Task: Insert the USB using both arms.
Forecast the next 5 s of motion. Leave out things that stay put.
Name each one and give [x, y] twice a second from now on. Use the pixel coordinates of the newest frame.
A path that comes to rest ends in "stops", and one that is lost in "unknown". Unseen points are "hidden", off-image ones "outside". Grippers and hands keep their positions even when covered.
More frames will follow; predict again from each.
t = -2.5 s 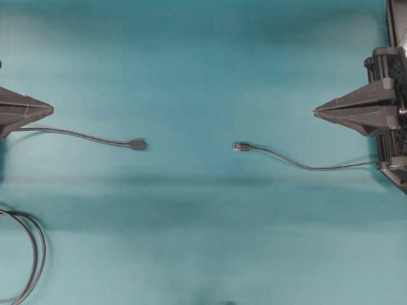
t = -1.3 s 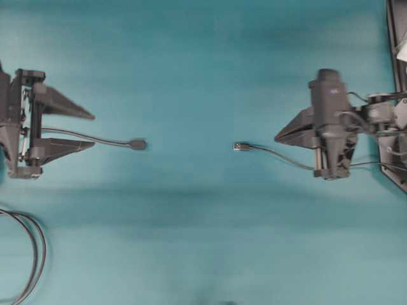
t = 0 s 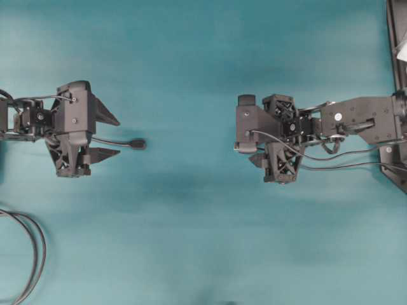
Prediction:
black female USB connector: [137, 144] [137, 144] [137, 144] [137, 144] [137, 144] [137, 144] [137, 144] [137, 144] [137, 144] hidden [122, 150]
male USB plug with metal tip: [242, 147] hidden hidden hidden hidden hidden hidden hidden hidden hidden [249, 138]
robot's left gripper: [109, 135] [110, 136] [109, 136] [109, 137] [116, 138] [127, 139] [129, 139] [125, 141] [127, 146] [129, 148] [114, 146]
robot's right gripper: [254, 147] [247, 146] [250, 146] [256, 146] [258, 146] [258, 146] [257, 148] [256, 147] [256, 147] [252, 143] [257, 138]

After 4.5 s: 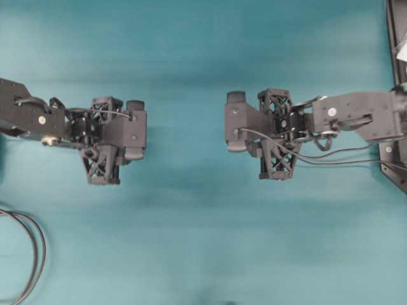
black female USB connector: hidden [122, 150] [121, 136] [120, 121] [143, 125] [164, 116] [178, 126] [188, 128] [194, 128] stops
male USB plug with metal tip: hidden [249, 139] [252, 115] [254, 92] [267, 71] [240, 103] [232, 107] [222, 113] [216, 119] [214, 122] [214, 123]
robot's left gripper: [129, 148] [114, 148] [106, 111] [104, 121] [127, 121] [154, 108] [168, 115] [181, 117] [187, 118] stops
robot's right gripper: [252, 144] [257, 137] [269, 117] [266, 89] [284, 74] [252, 110] [246, 113] [234, 120] [230, 125] [228, 127] [227, 128]

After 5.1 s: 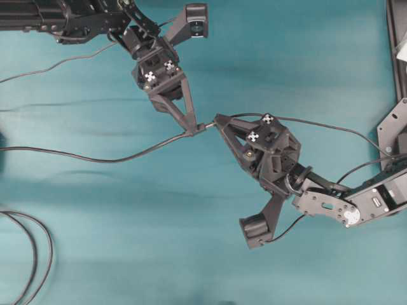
black female USB connector: [196, 130] [198, 130] [198, 130] [198, 132] [197, 132] [198, 130] [199, 127] [199, 124] [197, 132] [193, 142] [191, 137]
male USB plug with metal tip: [214, 123] [213, 123] [211, 124] [210, 124] [207, 126] [209, 126] [211, 122] [213, 118] [211, 128] [205, 140] [203, 136]
robot's left gripper: [189, 120] [191, 120] [192, 119] [197, 118] [196, 118] [196, 116] [197, 116] [198, 114] [196, 118] [193, 128] [190, 131]
robot's right gripper: [226, 129] [225, 130] [221, 132] [215, 135] [213, 139] [216, 138] [214, 135] [227, 152] [267, 121] [302, 90] [309, 79]

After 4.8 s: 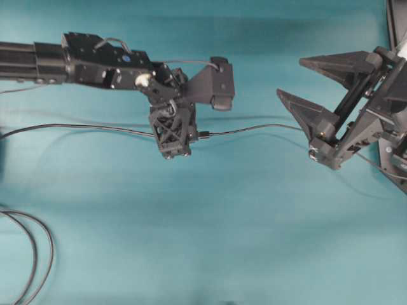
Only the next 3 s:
robot's left gripper: [190, 130] [195, 127] [196, 137] [167, 122] [113, 87] [54, 86] [51, 117]
robot's right gripper: [306, 82] [312, 77] [311, 79] [318, 83] [317, 60] [308, 72] [309, 92]

